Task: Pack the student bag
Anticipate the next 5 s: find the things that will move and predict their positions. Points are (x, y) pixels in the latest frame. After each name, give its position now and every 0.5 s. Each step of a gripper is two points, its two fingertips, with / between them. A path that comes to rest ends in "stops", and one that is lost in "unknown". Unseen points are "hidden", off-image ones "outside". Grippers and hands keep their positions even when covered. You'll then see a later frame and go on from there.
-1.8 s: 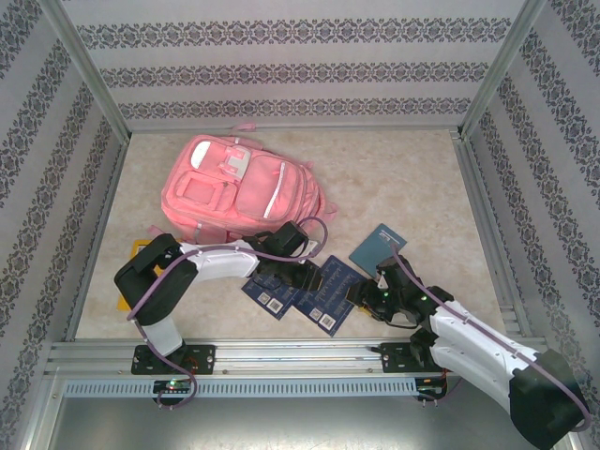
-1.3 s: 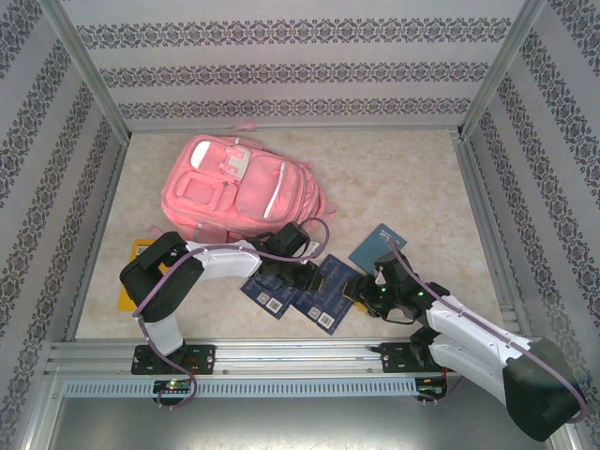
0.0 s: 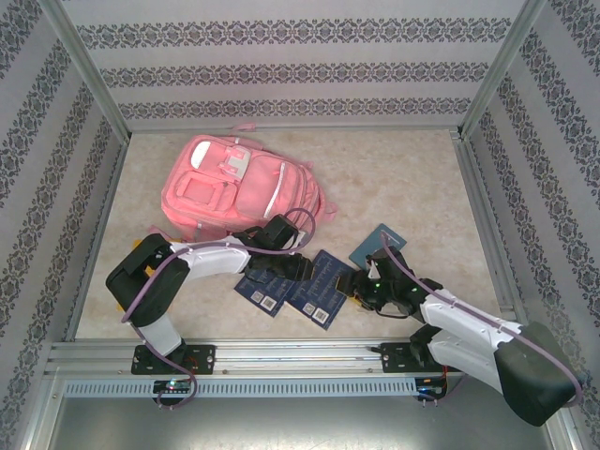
thick navy blue book: (323, 289) (323, 287) (324, 288) (326, 288) (328, 287) (329, 287) (331, 287) (332, 283) (331, 261) (326, 251) (322, 237)
robot's left gripper: (301, 273)/(310, 274) (305, 274)/(312, 275) (306, 274)/(313, 275) (312, 276)/(318, 277) (316, 276)/(322, 277) (320, 278)/(325, 279) (310, 278)/(320, 278) (310, 279)/(320, 278) (296, 252)/(311, 253) (313, 247)/(315, 247) (312, 247)/(312, 248)
robot's right gripper: (337, 288)/(348, 296) (336, 286)/(347, 294) (340, 290)/(351, 298) (338, 288)/(349, 296) (341, 281)/(351, 291) (338, 275)/(347, 286) (340, 277)/(347, 283) (340, 274)/(342, 276) (330, 245)/(331, 245) stops

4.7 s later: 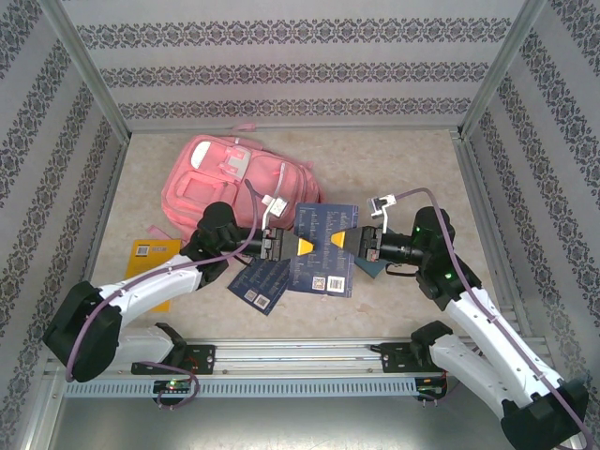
pink backpack: (243, 190) (243, 190) (243, 190) (243, 190) (243, 190) (243, 190) (244, 191) (252, 196) (264, 202) (270, 207) (267, 207)
thick navy blue book: (323, 249) (320, 229) (317, 210) (314, 201) (333, 212) (343, 235) (346, 241) (348, 230) (346, 214) (342, 205) (336, 206)
thin navy blue book: (266, 280) (266, 280) (266, 280) (266, 280) (266, 280) (266, 280) (266, 280) (268, 283) (271, 288) stops
robot's left gripper: (312, 246)/(312, 247) (313, 244)/(313, 245) (307, 210)/(307, 210) (301, 203)/(301, 203) (291, 207)/(295, 204) (271, 186)/(284, 183) (281, 186)/(290, 184) (288, 183)/(288, 183) (292, 166)/(292, 166) (292, 188)/(303, 187) (309, 185)/(327, 194)
robot's right gripper: (332, 239)/(333, 239) (333, 236)/(334, 238) (325, 236)/(329, 239) (328, 213)/(330, 216) (339, 219)/(340, 220) (355, 242)/(357, 243) (359, 241)/(361, 242) (370, 238)/(372, 239) (375, 223)/(376, 225) (355, 199)/(356, 201) (341, 202)/(342, 205)

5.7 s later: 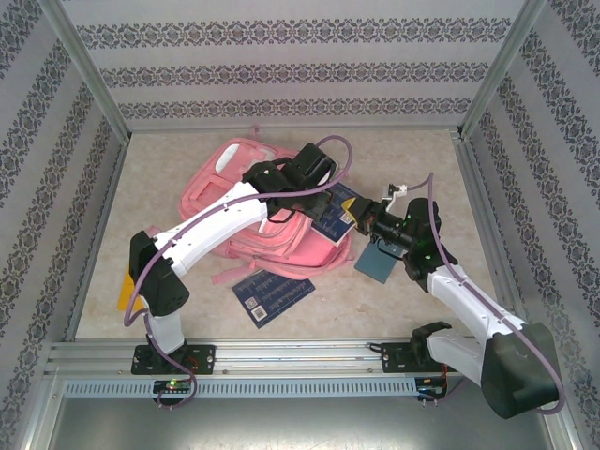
pink backpack: (263, 208) (264, 209) (260, 208) (261, 210) (262, 210) (264, 210) (266, 209) (264, 204) (262, 197) (258, 193) (257, 192)
thick navy blue book: (327, 206) (326, 227) (324, 234) (317, 215) (297, 212) hidden hidden hidden hidden hidden hidden
robot's left gripper: (318, 202)/(318, 202) (307, 180)/(307, 180) (282, 168)/(283, 168) (280, 170)/(280, 170) (284, 169)/(285, 169) (292, 171)/(293, 171) (294, 171)/(294, 171) (292, 159)/(292, 159) (290, 165)/(303, 165) (310, 225)/(324, 227) (307, 243)/(321, 245)
robot's right gripper: (342, 204)/(343, 207) (341, 226)/(343, 228) (337, 235)/(339, 236) (334, 207)/(336, 208) (305, 208)/(306, 210) (273, 182)/(274, 184) (264, 175)/(274, 189) (297, 187)/(311, 196) (353, 207)/(370, 216) (387, 212)/(405, 226) (382, 222)/(400, 236)

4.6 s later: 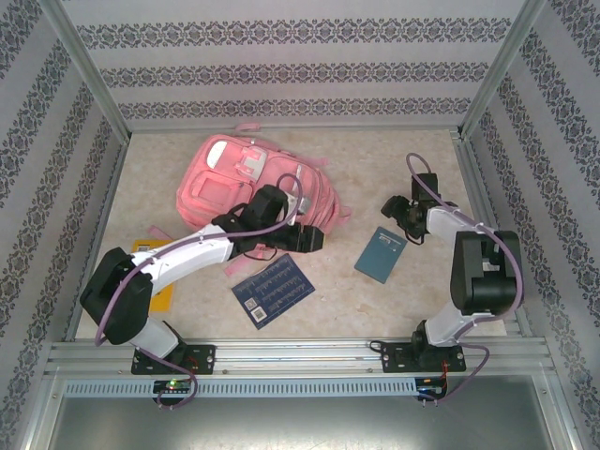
thin navy blue book: (273, 291) (273, 291) (273, 291) (265, 294) (258, 297) (250, 301) stops
small teal notebook: (381, 255) (377, 259) (356, 273) (352, 275) (348, 277) stops
robot's left gripper: (310, 240)/(324, 241) (308, 243)/(321, 244) (309, 252)/(322, 251) (309, 268)/(325, 266) (285, 272)/(302, 270) (291, 263)/(309, 262) (305, 277)/(321, 275) (306, 277)/(321, 275) (315, 278)/(329, 274) (317, 278)/(331, 273) (318, 274)/(330, 268)
robot's right gripper: (388, 211)/(406, 226) (383, 225)/(400, 240) (366, 250)/(382, 264) (358, 267)/(374, 279) (360, 270)/(378, 281) (356, 271)/(370, 278) (354, 276)/(365, 281) (366, 273)/(376, 278) stops

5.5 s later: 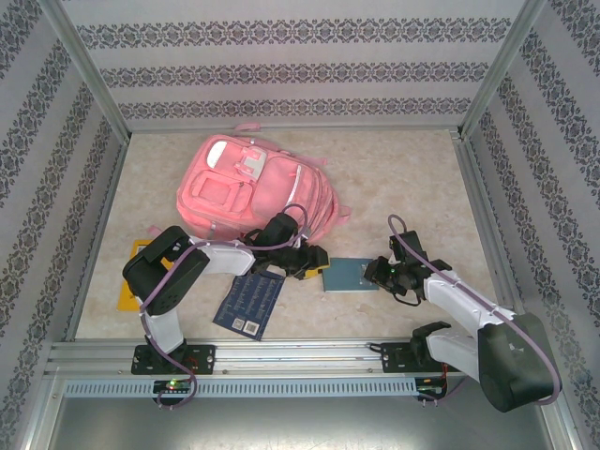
small teal notebook: (351, 275) (351, 270) (348, 270) (342, 257) (330, 239) (324, 245) (317, 250) (314, 256) (315, 256) (330, 248) (360, 238)
robot's left gripper: (322, 271)/(331, 265) (331, 266)/(338, 261) (331, 267)/(339, 262) (329, 263)/(331, 263) (308, 240)/(310, 243) (298, 273)/(297, 277) (293, 256)/(293, 259) (297, 266)/(297, 268) (298, 269)/(298, 271) (298, 257)/(301, 278) (278, 183)/(298, 195)
robot's right gripper: (367, 275)/(376, 280) (366, 273)/(374, 278) (364, 273)/(372, 278) (360, 263)/(376, 273) (365, 240)/(379, 251) (352, 240)/(362, 254) (343, 239)/(353, 254) (341, 234)/(345, 249) (332, 247)/(333, 254) (352, 238)/(353, 241) (381, 234)/(382, 236)

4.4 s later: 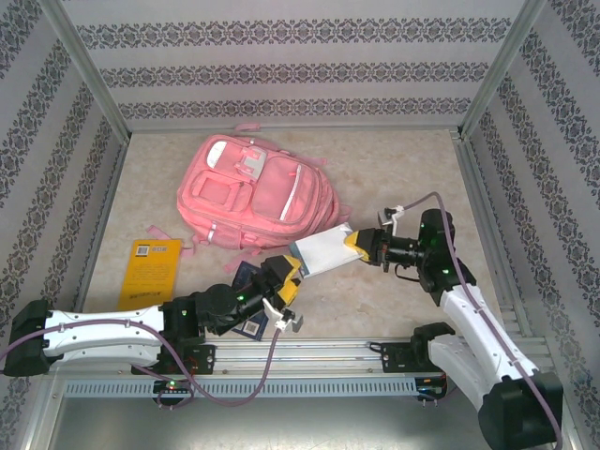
pink backpack: (257, 192) (257, 192) (257, 192) (259, 193) (278, 195) (281, 195) (277, 194) (273, 191) (270, 189) (268, 187) (273, 193)
small teal notebook: (324, 250) (354, 240) (367, 237) (367, 238) (375, 243) (374, 232) hidden hidden hidden hidden hidden
robot's left gripper: (300, 263)/(299, 280) (285, 185)/(304, 202) (278, 181)/(295, 183) (295, 193)/(305, 193) (318, 186)/(318, 186) (310, 169)/(311, 169) (296, 158)/(296, 158) (295, 157)/(295, 157) (290, 151)/(290, 151) (281, 144)/(281, 144) (287, 158)/(287, 158)
robot's right gripper: (345, 242)/(346, 244) (377, 235)/(378, 237) (384, 235)/(386, 237) (383, 237)/(385, 240) (392, 243)/(394, 245) (397, 232)/(400, 234) (367, 209)/(369, 212) (335, 196)/(336, 199) (286, 179)/(287, 182) (274, 166)/(286, 183) (327, 191)/(342, 207)

